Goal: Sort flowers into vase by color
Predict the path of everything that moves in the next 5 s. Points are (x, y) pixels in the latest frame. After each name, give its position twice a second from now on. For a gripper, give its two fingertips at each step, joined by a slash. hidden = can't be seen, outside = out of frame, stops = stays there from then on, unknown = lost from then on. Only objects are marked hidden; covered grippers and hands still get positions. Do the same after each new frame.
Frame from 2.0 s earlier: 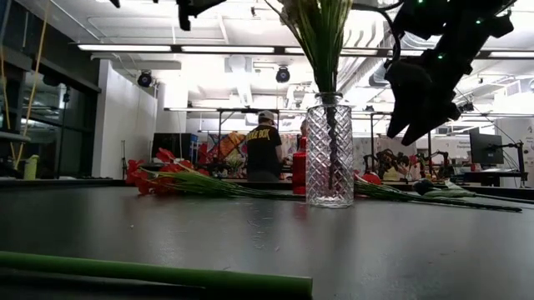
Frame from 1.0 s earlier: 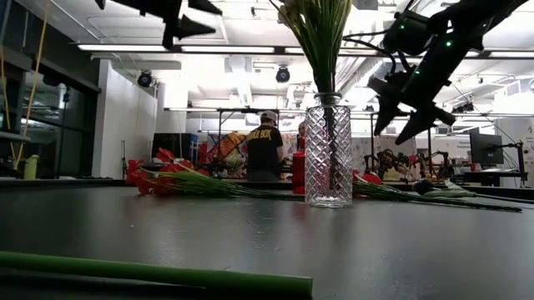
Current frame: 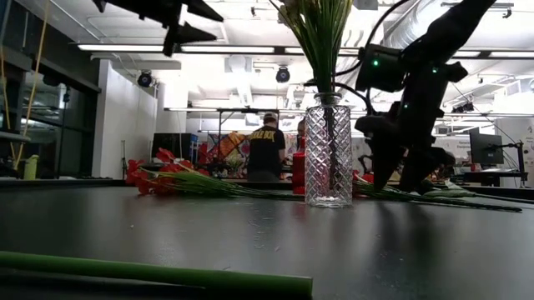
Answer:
red flower bunch: (409, 193) (400, 161) (392, 116) (385, 15) (384, 10) stops
right gripper: (376, 191)/(403, 193) (384, 160)/(398, 164) (388, 117)/(393, 121) (380, 22)/(385, 26) (378, 3)/(383, 7) stops

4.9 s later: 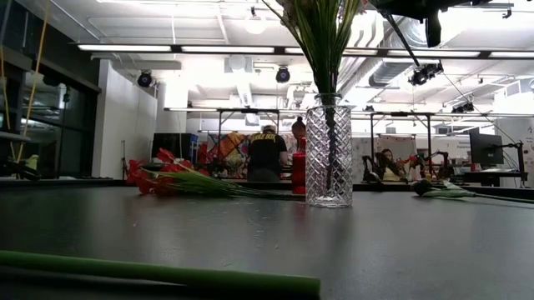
red flower bunch: (387, 10) (387, 10) (391, 7) (400, 3) hidden hidden hidden hidden hidden hidden (23, 26)
red flower bunch: hidden (64, 26) (62, 33) (63, 32) (63, 32) (64, 32) (67, 31) (66, 31) (64, 31) (61, 33) (56, 33)

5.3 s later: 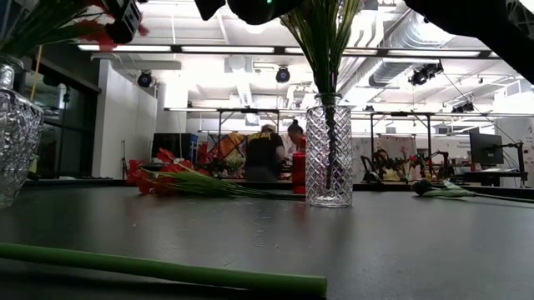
right gripper: outside outside outside outside outside outside (401, 126)/(415, 144) (355, 149)/(368, 162) (313, 165)/(327, 174) (277, 168)/(293, 175) (256, 182)/(274, 186)

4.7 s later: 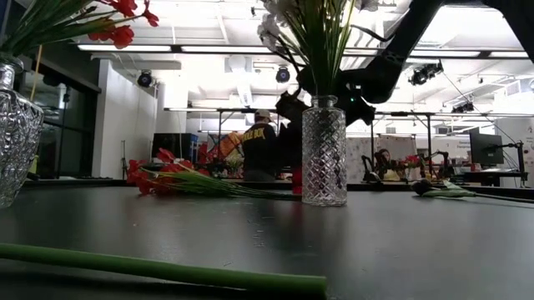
red flower bunch: (199, 179) (199, 180) (194, 181) (195, 180) (206, 179) (209, 182) (209, 182) (209, 182) (209, 182) (215, 164) (230, 119)
dark tulip: (219, 183) (219, 183) (216, 183) (222, 172) (236, 168) (239, 186) stops
right gripper: (263, 169)/(279, 175) (254, 188)/(267, 190) (257, 190)/(264, 192) (261, 170)/(267, 173) (268, 131)/(271, 134) (268, 135)/(275, 139) (255, 169)/(270, 174) (248, 182)/(263, 187) (246, 190)/(256, 193) (251, 175)/(258, 178) (265, 127)/(270, 130)

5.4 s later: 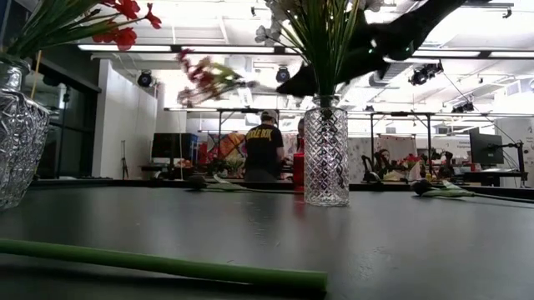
red flower bunch: (242, 83) (296, 23) hidden hidden hidden hidden (29, 10) (23, 15) (14, 30) (10, 37) (10, 37)
red flower bunch: (65, 32) (65, 32) (65, 32) (65, 32) (65, 32) (65, 32) (65, 32) (62, 32) (44, 34) (37, 33) (45, 35)
right gripper: (276, 89)/(280, 92) (327, 40)/(331, 43) outside outside outside outside (46, 0)/(52, 3) (38, 2)/(43, 7) (27, 17)/(32, 21) (35, 10)/(23, 25) (60, 0)/(48, 8)

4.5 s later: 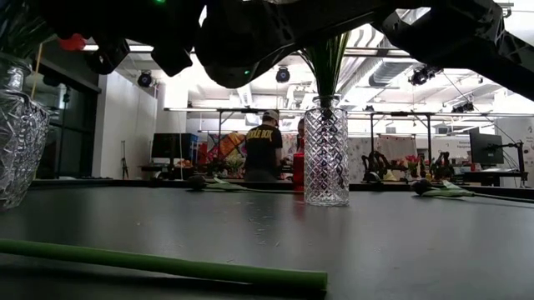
red flower bunch: (37, 33) (45, 35) (48, 35) (57, 34) (61, 34) (60, 34) (59, 35) (58, 35) (58, 35) (57, 34) (52, 30)
right gripper: (35, 10)/(23, 25) (60, 0)/(48, 8) outside outside outside outside outside (33, 1)/(27, 7) (33, 0)/(28, 3) (33, 0)/(28, 2) outside

